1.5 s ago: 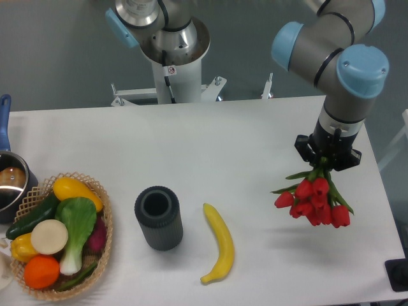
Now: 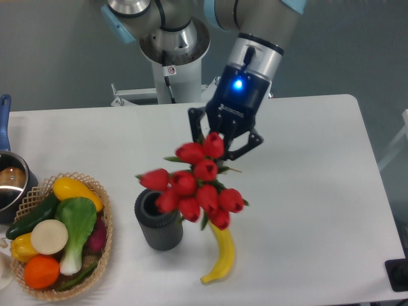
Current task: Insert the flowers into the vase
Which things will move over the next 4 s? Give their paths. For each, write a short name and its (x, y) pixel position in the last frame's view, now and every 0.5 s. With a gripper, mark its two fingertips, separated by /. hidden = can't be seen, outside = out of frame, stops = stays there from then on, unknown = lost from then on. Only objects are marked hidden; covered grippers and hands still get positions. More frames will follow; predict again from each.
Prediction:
red tulip bouquet: (196, 182) (162, 169) (142, 173) (134, 191) (127, 207) (122, 218) (124, 209) (139, 191) (142, 188)
gripper: (203, 172)/(203, 172) (159, 163)/(159, 163) (154, 171)/(154, 171) (142, 185)/(142, 185) (140, 203)/(140, 203) (143, 219)/(133, 208) (153, 209)/(127, 182) (184, 184)/(151, 157) (227, 165)/(191, 147)

